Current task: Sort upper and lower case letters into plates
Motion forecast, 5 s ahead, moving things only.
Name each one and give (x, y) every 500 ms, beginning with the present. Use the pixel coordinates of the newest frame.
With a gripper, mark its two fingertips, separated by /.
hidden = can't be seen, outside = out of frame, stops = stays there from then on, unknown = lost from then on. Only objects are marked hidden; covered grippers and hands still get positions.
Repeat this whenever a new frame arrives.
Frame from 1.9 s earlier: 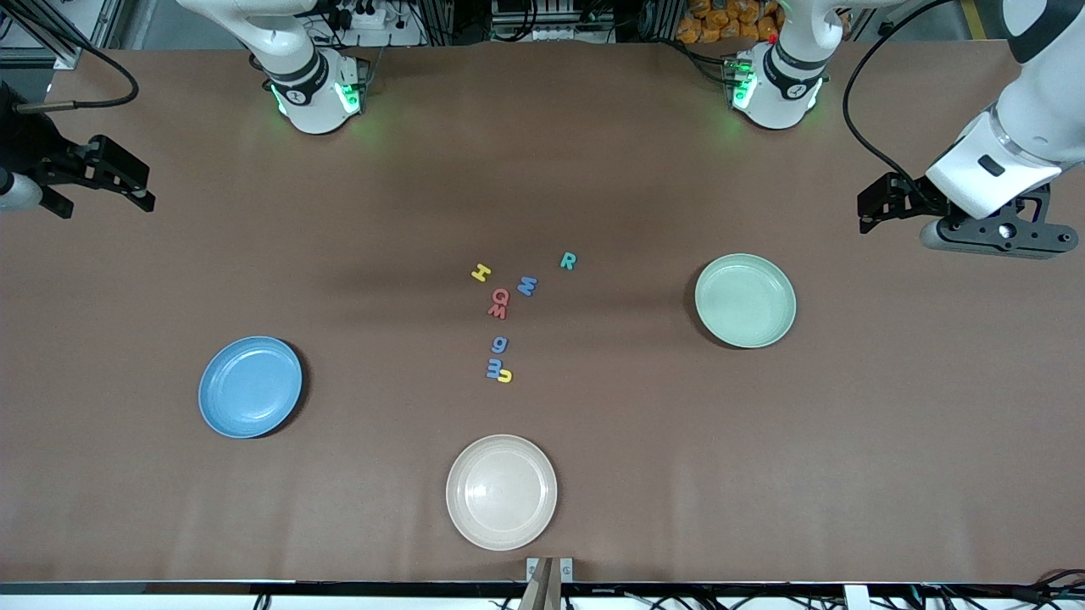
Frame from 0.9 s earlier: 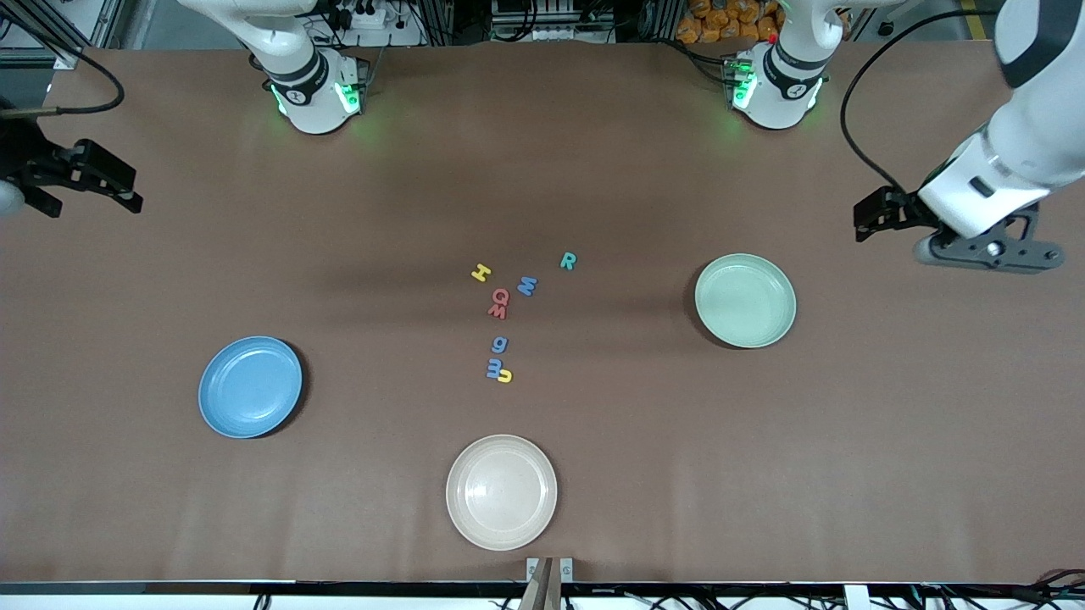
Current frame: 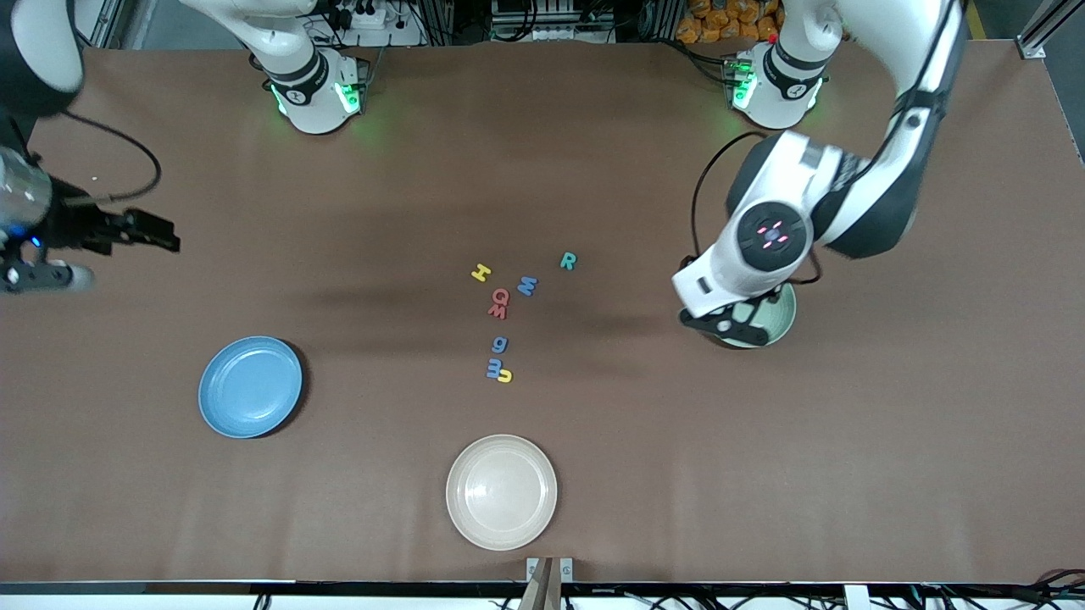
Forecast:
robot's left gripper: (698, 280)/(751, 294) (634, 282)/(682, 295) (601, 271)/(646, 285) (572, 272)/(615, 282) (552, 261)/(594, 268) (547, 261)/(587, 269) (565, 255)/(602, 262) (548, 249)/(584, 257) (549, 249)/(578, 258) (555, 253)/(577, 260) (557, 254)/(569, 258)
robot's right gripper: (115, 248)/(177, 245) (136, 303)/(192, 302) (127, 309)/(182, 309) (143, 320)/(196, 321) (127, 313)/(179, 317) (117, 322)/(169, 326) (125, 316)/(176, 318) stops

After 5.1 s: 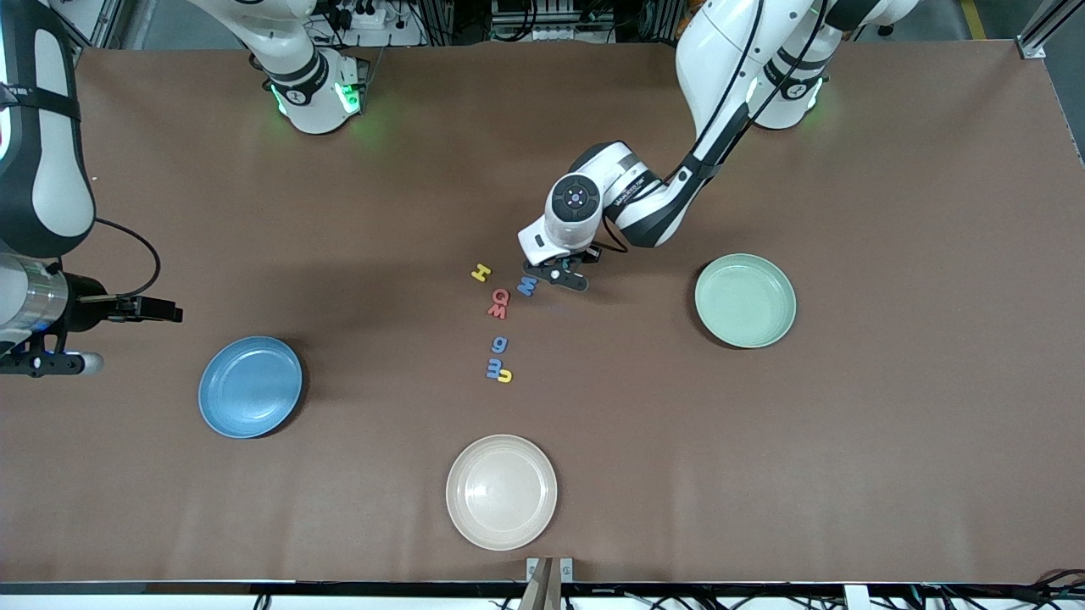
robot's left gripper: (557, 254)/(569, 258) (582, 265)/(594, 269) (669, 284)/(682, 291) (716, 281)/(734, 289) (654, 266)/(695, 281) (598, 260)/(641, 267) (596, 269)/(639, 274) (597, 270)/(640, 275) (598, 270)/(640, 275) (600, 272)/(643, 278) (586, 274)/(628, 277)
robot's right gripper: (128, 315)/(179, 315) (169, 338)/(219, 335) (297, 365)/(345, 358) (398, 368)/(443, 372) (449, 365)/(493, 369) (468, 357)/(510, 358) (469, 363)/(512, 363) (476, 367)/(507, 367) (480, 375)/(493, 375) (374, 415)/(387, 418) (234, 411)/(248, 412)

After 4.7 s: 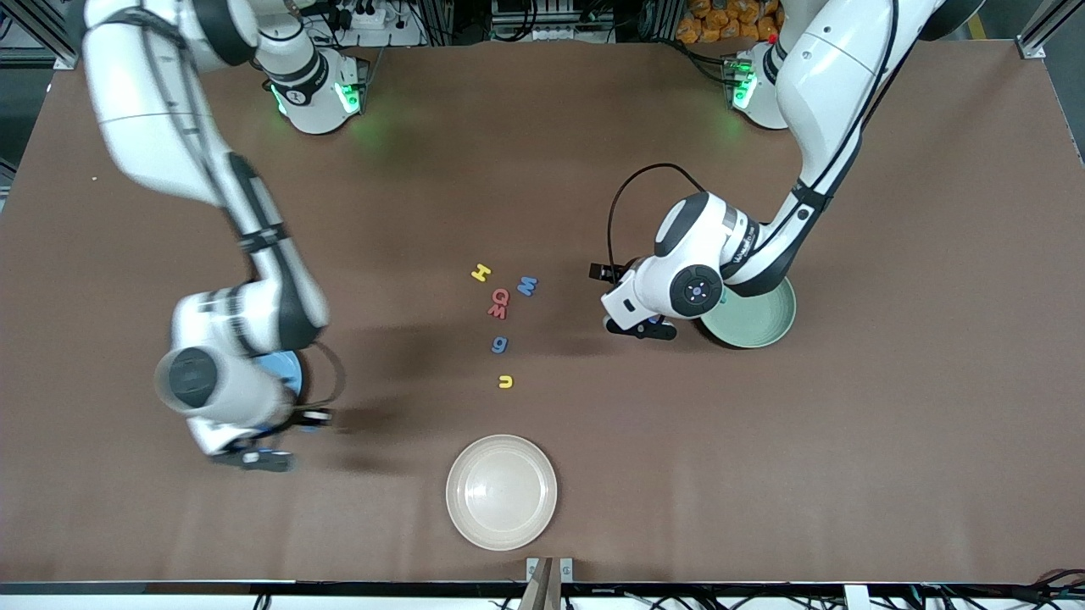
robot's left gripper: (600, 272)/(643, 278) (550, 268)/(593, 268) (518, 271)/(559, 269) (513, 266)/(551, 285) (512, 268)/(546, 291) (513, 272)/(542, 289) (514, 278)/(538, 292) (516, 284)/(531, 292) (550, 286)/(564, 292) (627, 268)/(642, 276) (689, 255)/(705, 262)
robot's right gripper: (305, 419)/(319, 421) (210, 402)/(225, 402) (210, 379)/(241, 378) (189, 386)/(237, 384) (180, 385)/(228, 384) (185, 376)/(232, 375) (188, 368)/(235, 366) (216, 369)/(262, 368) (258, 369)/(304, 372) (348, 363)/(390, 375) (435, 319)/(472, 340)

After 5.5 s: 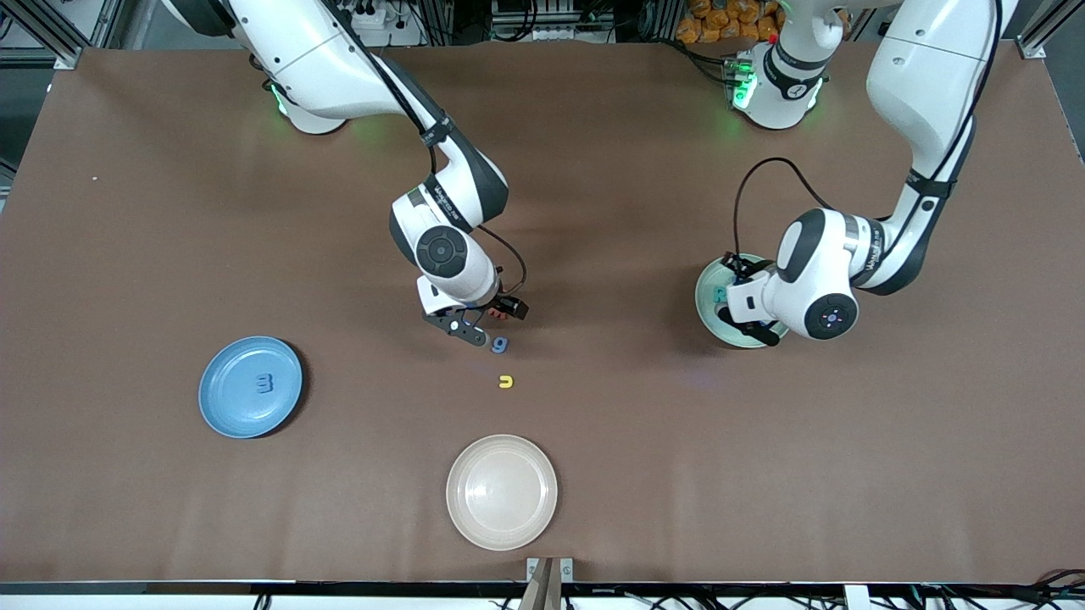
red letter w: (497, 312) hidden hidden hidden hidden hidden hidden (238, 393) stops
robot's left gripper: (728, 262)/(751, 274) (648, 243)/(690, 258) (620, 247)/(663, 258) (611, 249)/(655, 259) (556, 250)/(599, 259) (517, 260)/(560, 274) (501, 267)/(538, 288) (488, 290)/(523, 312) (479, 283)/(513, 304) (483, 289)/(506, 303) (487, 293)/(502, 303)
robot's right gripper: (476, 293)/(514, 311) (477, 297)/(514, 314) (478, 299)/(515, 316) (493, 308)/(510, 316) (487, 316)/(502, 324) (370, 363)/(387, 369) (250, 384)/(270, 387) (208, 383)/(238, 386) (201, 382)/(251, 385) stops

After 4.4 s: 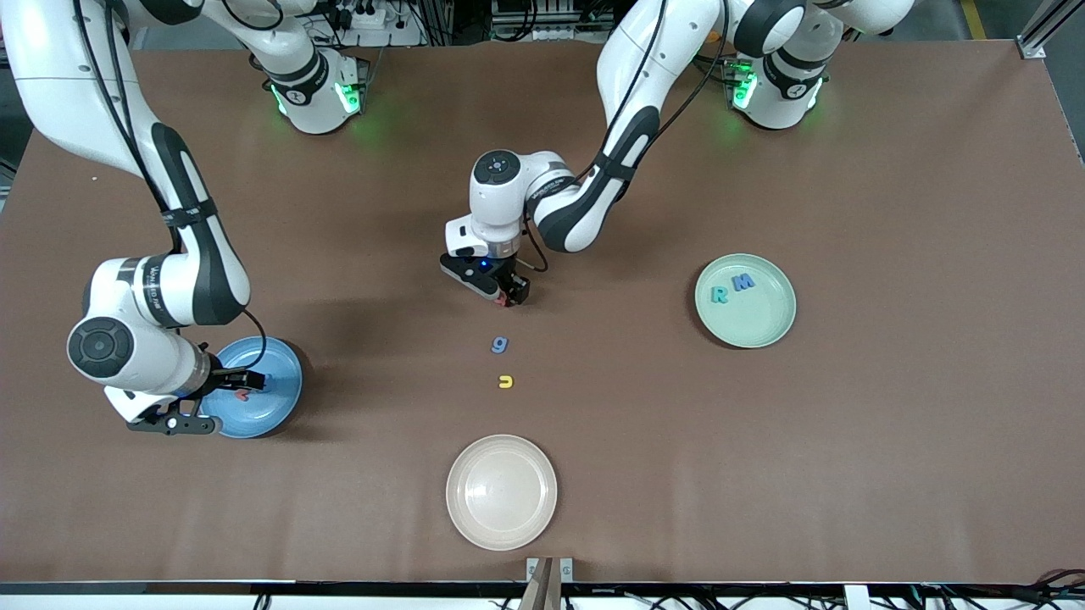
red letter Q: (500, 297) hidden hidden hidden hidden hidden hidden hidden (726, 305) stops
robot's left gripper: (481, 287)/(507, 303) (486, 293)/(502, 303) (494, 296)/(508, 304) (518, 292)/(532, 299) (562, 294)/(575, 304) (610, 289)/(623, 301) (663, 282)/(675, 295) (711, 285)/(724, 298) (701, 276)/(726, 302) (645, 259)/(684, 281) (595, 241)/(637, 255)
robot's right gripper: (204, 382)/(253, 385) (209, 383)/(258, 385) (234, 381)/(283, 386) (292, 373)/(339, 382) (337, 364)/(381, 375) (415, 371)/(460, 377) (462, 375)/(506, 379) (479, 376)/(522, 382) (484, 376)/(525, 382) (500, 381)/(514, 383) (481, 386)/(493, 388)

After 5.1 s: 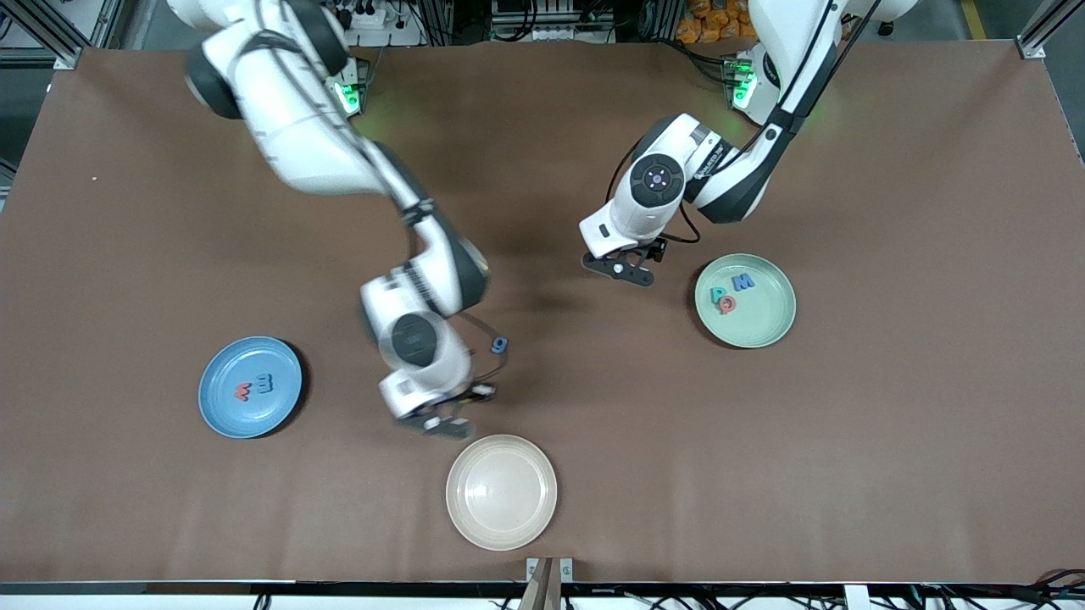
robot's left gripper: (597, 243)/(639, 257) (575, 242)/(618, 253) (500, 256)/(541, 274) (453, 250)/(486, 276) (456, 255)/(485, 283) (470, 257)/(494, 278) (472, 257)/(493, 275) (465, 255)/(487, 273) stops
robot's right gripper: (456, 394)/(469, 397) (295, 405)/(309, 407) (248, 401)/(262, 400) (221, 394)/(268, 391) (197, 389)/(248, 389) (182, 364)/(235, 364) (196, 335)/(247, 336) (206, 316)/(256, 317) stops

